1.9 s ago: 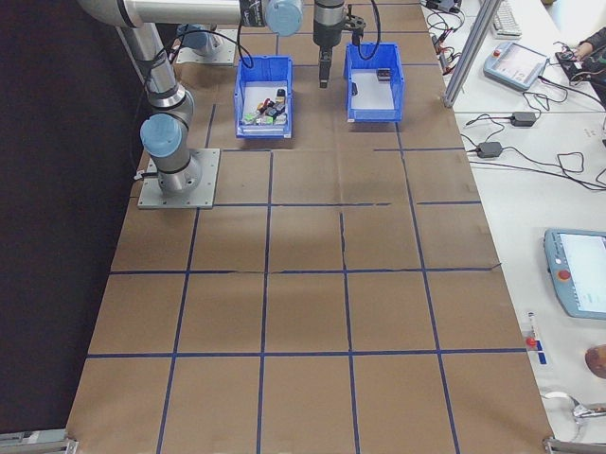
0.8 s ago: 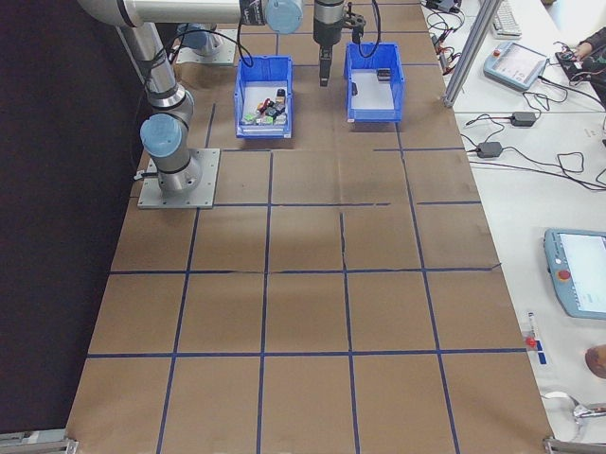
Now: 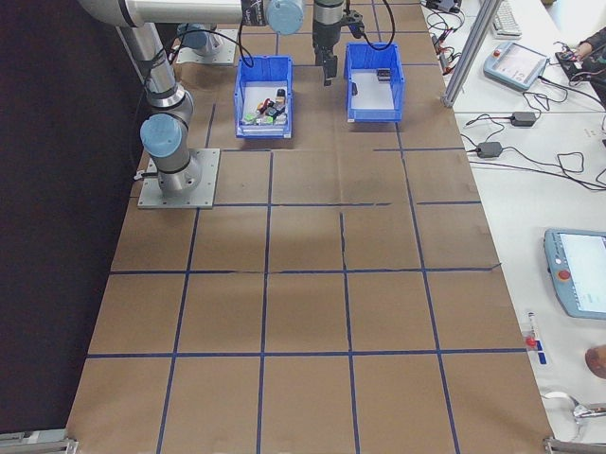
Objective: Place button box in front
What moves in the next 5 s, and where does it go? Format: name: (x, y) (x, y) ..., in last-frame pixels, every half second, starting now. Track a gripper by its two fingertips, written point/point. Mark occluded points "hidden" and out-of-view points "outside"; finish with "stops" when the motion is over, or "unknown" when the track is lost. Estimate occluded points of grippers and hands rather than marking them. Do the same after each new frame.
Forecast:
blue bin with colored buttons: (263, 96) (263, 96) (263, 96) (263, 96) (263, 96) (263, 96) (263, 96) (263, 96) (265, 95) (272, 90) (290, 64)
blue bin with black parts: (374, 82) (374, 82) (374, 82) (374, 82) (374, 82) (374, 82) (376, 81) (377, 80) (380, 84) (384, 103) (369, 135)
robot's left gripper: outside outside/(303, 10) (269, 19)/(287, 30) (250, 49)/(273, 54) (239, 63)/(263, 66) (229, 70)/(252, 74) (226, 78)/(249, 82) (230, 85)/(244, 87) (238, 86)/(238, 86) (250, 76)/(251, 76) (273, 48)/(273, 48)
robot's right gripper: (319, 67)/(327, 86) (325, 69)/(343, 84) (335, 66)/(361, 74) (346, 56)/(371, 60) (338, 55)/(362, 56) (334, 63)/(356, 63) (342, 72)/(349, 72) (348, 73)/(349, 73) (354, 72)/(354, 72) (355, 92)/(356, 92) (336, 127)/(337, 127)

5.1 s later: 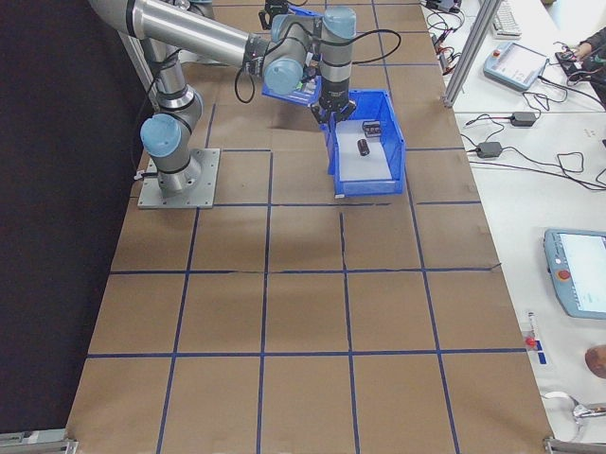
blue bin with colored buttons: (294, 58) (340, 52) (368, 55) (386, 63) (404, 70) (412, 77) (411, 83) (405, 89) (389, 94) (380, 96) (380, 96)
blue bin with black parts: (365, 143) (335, 146) (319, 143) (312, 138) (304, 133) (302, 128) (302, 124) (299, 120) (290, 117) (283, 113) (282, 108)
robot's left gripper: (280, 42)/(280, 42) (328, 33)/(328, 33) (372, 41)/(372, 41) (387, 46)/(387, 46) (401, 53)/(401, 53) (412, 57)/(413, 57) (414, 65)/(421, 61) (396, 77)/(406, 73) (365, 70)/(389, 63) (347, 54)/(370, 51) (338, 26)/(358, 28)
robot's right gripper: (331, 131)/(331, 131) (301, 135)/(302, 135) (273, 130)/(273, 130) (263, 123)/(264, 123) (267, 120)/(267, 120) (280, 117)/(280, 117) (281, 114)/(281, 114) (273, 104)/(273, 104) (263, 101)/(263, 101) (258, 102)/(258, 102) (253, 98)/(253, 98)

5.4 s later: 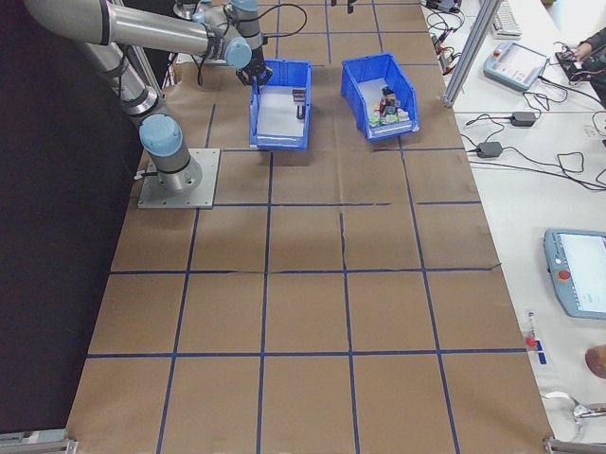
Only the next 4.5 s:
robot's left gripper: (335, 7)/(350, 14) outside/(332, 1) outside outside outside stops
robot's right gripper: (259, 94)/(259, 94) (260, 92)/(260, 92) (262, 92)/(264, 92) (251, 89)/(274, 88) (258, 79)/(281, 77) (262, 69)/(286, 69) (283, 72)/(306, 79) (314, 66)/(328, 81) (341, 65)/(345, 84) (338, 71)/(337, 90)

